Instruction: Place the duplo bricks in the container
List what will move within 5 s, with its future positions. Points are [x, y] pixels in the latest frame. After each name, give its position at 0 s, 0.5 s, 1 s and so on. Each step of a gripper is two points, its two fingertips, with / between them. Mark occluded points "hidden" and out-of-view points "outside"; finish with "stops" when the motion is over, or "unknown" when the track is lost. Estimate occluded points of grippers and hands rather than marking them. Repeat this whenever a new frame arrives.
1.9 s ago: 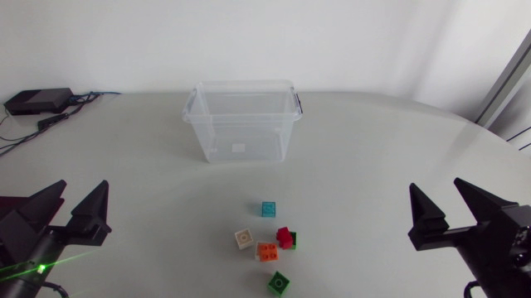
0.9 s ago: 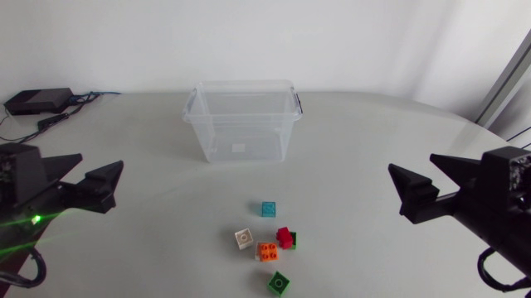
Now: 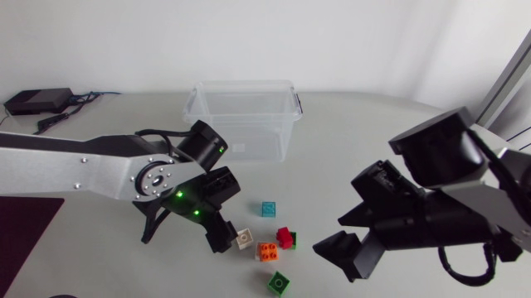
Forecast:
white duplo brick: [244, 238] [245, 238] [241, 228] [235, 211] hidden hidden [236, 218] [230, 195] [231, 180] [231, 158] [226, 105]
red duplo brick: [285, 238] [285, 238] [285, 238] [285, 238] [285, 238] [285, 238] [285, 238] hidden hidden [291, 229] [293, 182]
robot's left gripper: [217, 212]/[232, 242] [230, 224]/[241, 250] [232, 208]/[243, 233] [224, 203]/[237, 230] [225, 202]/[238, 226] [225, 207]/[235, 224] [229, 216]/[235, 225] [224, 192]/[231, 201] [223, 184]/[230, 193] [226, 163]/[234, 171] [219, 100]/[229, 104]
robot's right gripper: [312, 256]/[340, 227] [308, 260]/[332, 228] [310, 262]/[333, 230] [311, 265]/[334, 232] [314, 270]/[337, 237] [314, 270]/[336, 237] [291, 256]/[318, 231] [280, 256]/[303, 237] [280, 243]/[296, 231] [284, 239]/[291, 234] [287, 178]/[294, 174]

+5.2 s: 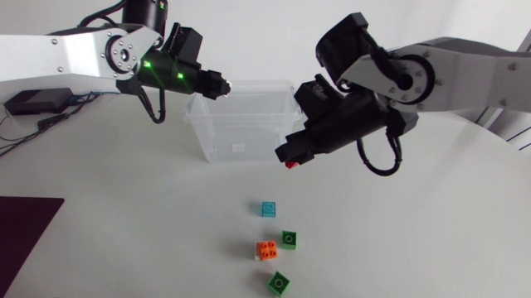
white duplo brick: [225, 87] [227, 99] [231, 112] [236, 125] [240, 137] hidden hidden hidden hidden hidden [240, 137]
red duplo brick: [291, 161] [288, 145] [277, 138] [266, 131] [255, 123] [254, 133] [254, 142] [254, 148] hidden [254, 148] [254, 148]
teal duplo brick: [269, 209] [269, 209] [269, 209] [269, 209] [269, 209] [269, 209] [269, 209] [269, 209] [268, 210] [261, 203] [246, 159]
robot's left gripper: [221, 90]/[231, 93] [221, 85]/[239, 89] [196, 92]/[225, 104] [202, 142]/[225, 166] [215, 162]/[235, 191] [249, 189]/[258, 222] [266, 195]/[268, 226] [266, 197]/[267, 222] [269, 203]/[269, 222] [259, 208]/[259, 219] [243, 159]/[245, 170]
robot's right gripper: [285, 163]/[292, 159] [281, 146]/[289, 143] [270, 108]/[278, 106] [260, 96]/[267, 94] [248, 99]/[268, 94] [279, 120]/[312, 108] [305, 189]/[335, 170] [315, 208]/[344, 185] [320, 215]/[349, 190] [313, 245]/[331, 209] [292, 265]/[300, 228]

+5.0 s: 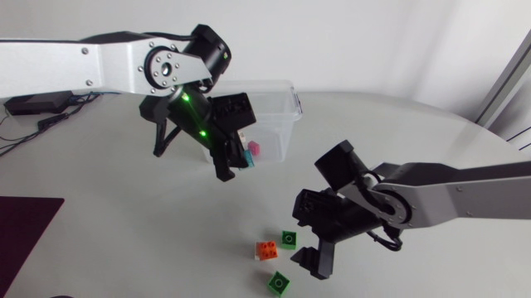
red duplo brick: [254, 148] [254, 148] [254, 148] [254, 148] [254, 148] [254, 148] [251, 146] [246, 144] [242, 142] stops
teal duplo brick: [246, 159] [236, 101] [237, 85] [231, 108] [235, 145] hidden hidden hidden [235, 145] stops
green duplo brick: [289, 240] [289, 240] [291, 233] [296, 205] [294, 147] [281, 118] [278, 122] [276, 136] [275, 149] stops
robot's left gripper: [243, 159]/[245, 170] [232, 101]/[239, 110] [234, 83]/[243, 89] [219, 73]/[241, 84] [227, 119]/[247, 146] [239, 174]/[251, 207] [238, 197]/[247, 234] [242, 212]/[249, 253] [255, 219]/[262, 260] [259, 227]/[266, 267] [259, 235]/[265, 274]
robot's right gripper: [292, 265]/[300, 228] [284, 256]/[290, 227] [288, 245]/[290, 234] [293, 217]/[297, 206] [287, 147]/[294, 138] [275, 121]/[283, 116] [268, 97]/[276, 93] [287, 95]/[313, 83] [327, 164]/[355, 144] [331, 188]/[360, 164] [325, 218]/[351, 189]

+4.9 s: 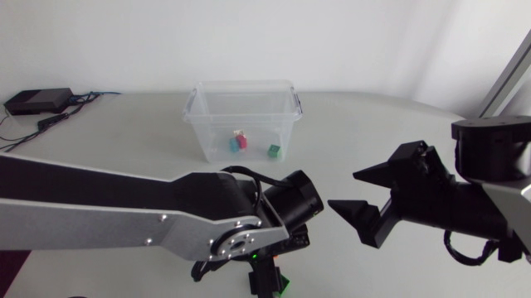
orange duplo brick: [267, 250] hidden hidden hidden [216, 89] [219, 89] [225, 93] [223, 114] [220, 134] stops
green duplo brick: [279, 284] [279, 284] [279, 284] [279, 284] [279, 284] [279, 284] hidden hidden [296, 174] [284, 127] hidden
robot's left gripper: [261, 233]/[267, 272] [261, 242]/[265, 266] [260, 243]/[263, 258] [231, 169]/[239, 182] [211, 98]/[222, 106] [213, 93]/[224, 98] [219, 97]/[229, 102] [216, 79]/[228, 83] [200, 86]/[229, 101] [224, 161]/[239, 195] [232, 196]/[240, 235]
robot's right gripper: [325, 209]/[352, 180] [321, 229]/[345, 197] [319, 243]/[342, 210] [286, 278]/[305, 240] [277, 296]/[293, 266] outside/[289, 273] [279, 296]/[286, 283] [294, 276]/[302, 261] [297, 176]/[307, 168] [281, 127]/[291, 122] [267, 100]/[278, 97]

